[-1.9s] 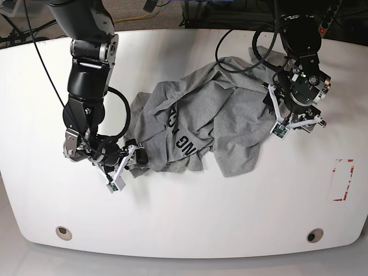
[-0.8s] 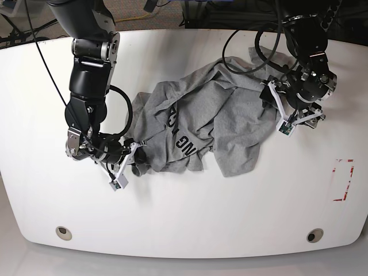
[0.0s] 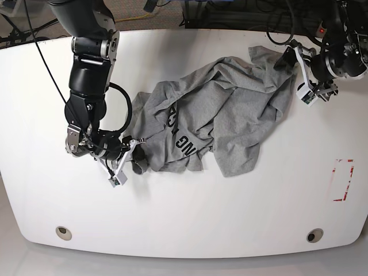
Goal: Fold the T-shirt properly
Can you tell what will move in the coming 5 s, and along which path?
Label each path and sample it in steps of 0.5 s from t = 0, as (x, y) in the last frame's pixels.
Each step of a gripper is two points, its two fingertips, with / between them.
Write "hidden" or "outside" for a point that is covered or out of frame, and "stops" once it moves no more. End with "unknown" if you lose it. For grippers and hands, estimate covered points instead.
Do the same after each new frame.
grey T-shirt: (212, 116) (212, 116) (212, 115) (212, 114) (212, 118) (202, 163) (203, 208) (207, 242) (187, 196) (197, 157) (199, 132)
robot's left gripper: (296, 94)/(276, 75) (284, 79)/(266, 58) (277, 70)/(260, 48) (271, 63)/(269, 61) (287, 82)/(286, 81) (299, 140)/(298, 138) (319, 217)/(317, 215) (347, 264)/(345, 262) (331, 215)/(329, 214) (315, 136)/(314, 135) (306, 89)/(305, 88)
robot's right gripper: (141, 158)/(140, 158) (142, 156)/(141, 156) (142, 154)/(140, 154) (141, 154)/(140, 154) (138, 161)/(137, 161) (120, 201)/(118, 202) (84, 264)/(82, 264) outside (64, 236)/(63, 237) (74, 166)/(73, 166) (73, 117)/(71, 118)

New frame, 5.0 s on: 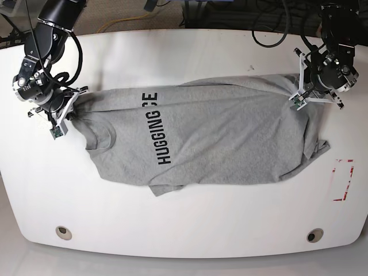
grey T-shirt: (199, 132) (199, 127) (198, 121) (198, 121) (198, 121) (198, 121) (199, 121) (199, 121) (199, 121) (200, 118) (201, 115)
robot's left gripper: (306, 89)/(305, 88) (312, 84)/(301, 71) (311, 100)/(296, 82) (302, 101)/(286, 83) (306, 117)/(287, 103) (340, 138)/(320, 130) (355, 133)/(327, 129) (331, 139)/(307, 140) (313, 145)/(291, 146) (300, 144)/(299, 144) (319, 143)/(318, 143)
robot's right gripper: (73, 117)/(71, 118) (78, 95)/(70, 97) (88, 113)/(60, 120) (90, 151)/(67, 151) (102, 162)/(81, 161) (116, 163)/(96, 162) (114, 161)/(110, 160) (114, 160)/(110, 160) (114, 159)/(110, 159) (112, 159)/(111, 159) (103, 149)/(102, 149)

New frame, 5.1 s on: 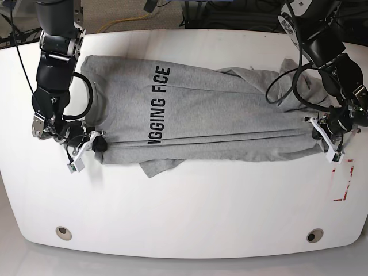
grey T-shirt: (201, 114) (200, 128) (205, 204) (215, 244) (214, 206) (190, 152) (192, 142) (193, 132) (194, 124) stops
robot's left gripper: (319, 141)/(318, 141) (319, 165)/(318, 164) (340, 229)/(339, 229) outside (339, 223)/(338, 223) (308, 137)/(308, 137) (311, 109)/(300, 101) (329, 96)/(314, 85) (334, 95)/(317, 83) (337, 82)/(318, 75) (326, 75)/(307, 70)
robot's right gripper: (102, 149)/(101, 149) (95, 170)/(94, 170) (71, 240)/(70, 240) outside (56, 228)/(55, 229) (66, 139)/(65, 139) (68, 101)/(67, 101) (72, 87)/(66, 89) (71, 90)/(65, 92) (88, 89)/(73, 94) (82, 80)/(65, 84)

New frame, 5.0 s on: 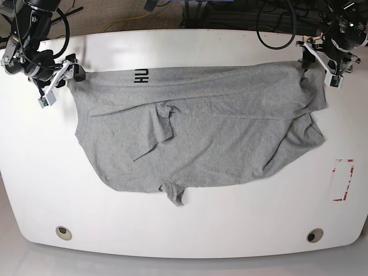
grey T-shirt: (194, 124) (194, 124) (194, 126) (192, 121) (190, 115) (187, 109) stops
robot's left gripper: (326, 75)/(307, 70) (327, 76)/(308, 72) (315, 78)/(313, 77) (339, 86)/(337, 84) (353, 69)/(338, 60) (351, 85)/(335, 76) (341, 126)/(324, 120) (331, 156)/(314, 152) (314, 156)/(298, 153) (318, 154)/(301, 150) (331, 144)/(305, 141)
robot's right gripper: (82, 80)/(65, 84) (86, 82)/(73, 84) (82, 87)/(80, 87) (74, 79)/(71, 79) (75, 68)/(65, 70) (69, 76)/(48, 82) (62, 110)/(43, 113) (81, 154)/(62, 156) (96, 173)/(79, 172) (102, 167)/(86, 166) (109, 167)/(104, 167)

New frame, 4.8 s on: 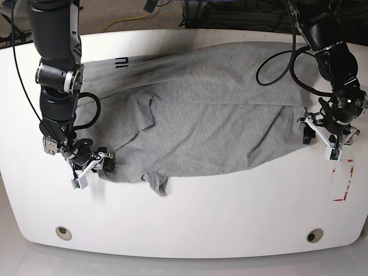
grey T-shirt: (187, 109) (187, 109) (187, 109) (187, 110) (197, 128) (198, 131) (197, 131) (191, 122) (186, 112) stops
robot's left gripper: (327, 151)/(308, 148) (328, 146)/(304, 145) (322, 143)/(300, 144) (299, 152)/(299, 152) (311, 181)/(311, 181) (323, 194)/(323, 194) (319, 182)/(319, 182) (318, 149)/(318, 149) (316, 117)/(315, 117) (330, 128)/(312, 117) (312, 133)/(294, 121)
robot's right gripper: (112, 169)/(99, 168) (109, 167)/(105, 167) (109, 167)/(104, 167) (107, 173)/(103, 173) (100, 189)/(99, 189) (94, 202)/(92, 202) (91, 183)/(90, 183) (72, 146)/(71, 146) (81, 112)/(73, 115) (73, 122)/(50, 127) (103, 146)/(83, 149)

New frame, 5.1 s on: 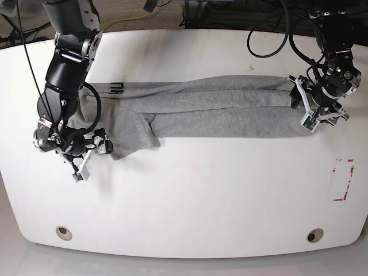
grey T-shirt: (185, 110) (185, 110) (186, 110) (186, 109) (186, 108) (186, 108) (186, 108) (189, 108) (189, 108) (188, 109) (169, 111)
robot's left gripper: (311, 126)/(293, 115) (313, 117)/(295, 106) (313, 114)/(296, 104) (312, 111)/(296, 102) (313, 109)/(296, 100) (315, 125)/(298, 118) (338, 121)/(319, 120) (321, 112)/(304, 114) (312, 114)/(296, 118) (299, 119)/(297, 119) (249, 134)/(248, 133)
robot's right gripper: (108, 149)/(88, 152) (127, 151)/(109, 155) (121, 154)/(120, 154) (89, 142)/(88, 142) (80, 116)/(70, 118) (86, 117)/(65, 122) (112, 105)/(95, 107) (119, 108)/(103, 111) stops

